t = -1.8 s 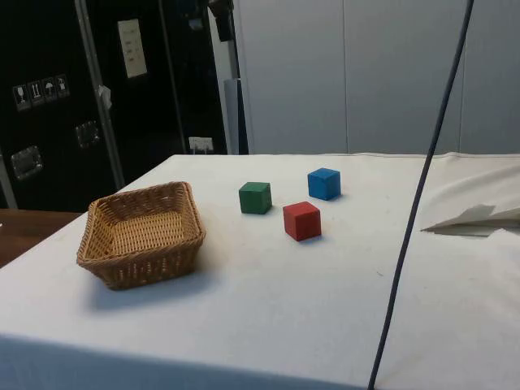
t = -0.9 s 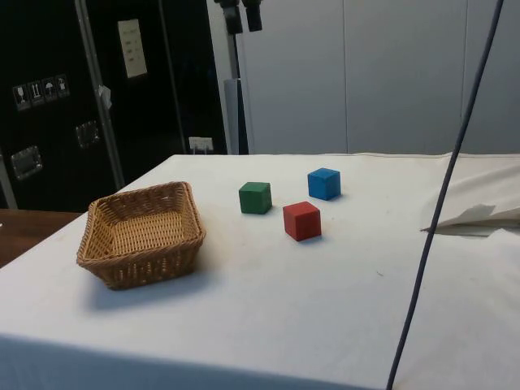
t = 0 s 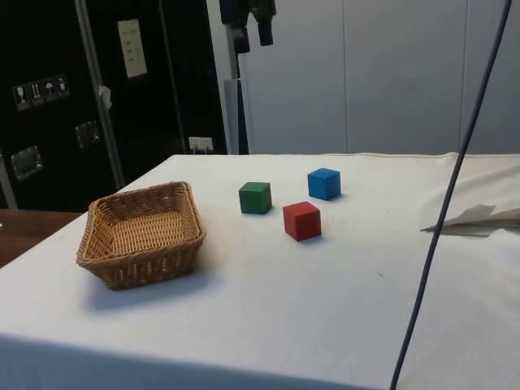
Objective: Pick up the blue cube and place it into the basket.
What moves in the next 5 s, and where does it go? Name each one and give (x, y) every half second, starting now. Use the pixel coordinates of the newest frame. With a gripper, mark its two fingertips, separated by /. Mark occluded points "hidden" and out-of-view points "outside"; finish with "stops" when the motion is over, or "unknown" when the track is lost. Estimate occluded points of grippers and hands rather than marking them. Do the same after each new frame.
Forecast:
robot gripper: (243, 52)/(266, 44) (243, 66)/(270, 54) (245, 79)/(274, 65) (251, 90)/(281, 77) (264, 99)/(294, 87) (279, 111)/(308, 99) (293, 124)/(322, 111) (301, 137)/(329, 123) (305, 150)/(332, 135) (308, 163)/(334, 146) (309, 172)/(336, 155)

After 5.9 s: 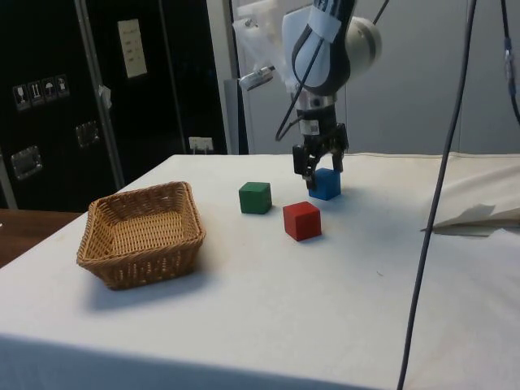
blue cube: (324, 184) (325, 183) (326, 181) (323, 169) (319, 145) (316, 122) (311, 104) (306, 87) (302, 71) (292, 69) (281, 72)
robot gripper: (311, 188)/(338, 171) (314, 190)/(337, 175) (316, 189)/(333, 176) (313, 177)/(330, 164) (310, 153)/(327, 141) (307, 130)/(324, 118) (304, 112)/(319, 101) (300, 95)/(313, 85) (296, 78)/(307, 70) (287, 77)/(297, 68) (276, 80)/(285, 70)

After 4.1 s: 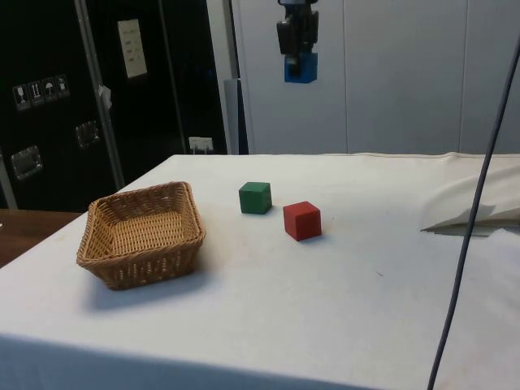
blue cube: (301, 67) (289, 70) (278, 72) (262, 77) (242, 83) (221, 90) (198, 101) (177, 120) (156, 139) (143, 167) (135, 199)
robot gripper: (296, 75)/(306, 67) (285, 77)/(294, 69) (274, 80)/(283, 71) (258, 85)/(266, 75) (237, 92)/(246, 81) (216, 99)/(226, 88) (193, 110)/(203, 97) (172, 130)/(182, 116) (151, 150)/(161, 134) (137, 178)/(148, 160) (129, 211)/(140, 191)

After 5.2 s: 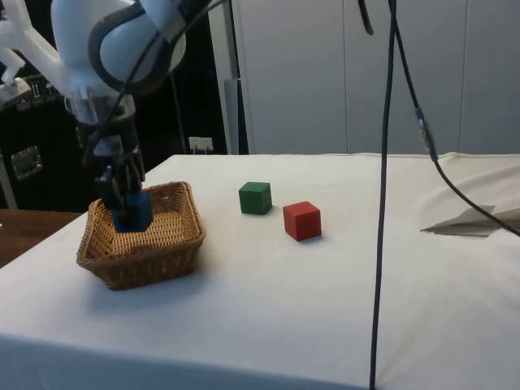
blue cube: (132, 212) (132, 230) (132, 235) stops
robot gripper: (126, 224)/(137, 204) (125, 238)/(139, 217) (120, 239)/(138, 215) (111, 210)/(132, 187) (124, 177)/(144, 156) (140, 140)/(158, 124) (153, 128)/(168, 113) (164, 119)/(183, 108) (169, 118)/(191, 109) (172, 119)/(196, 109) (176, 115)/(202, 106)

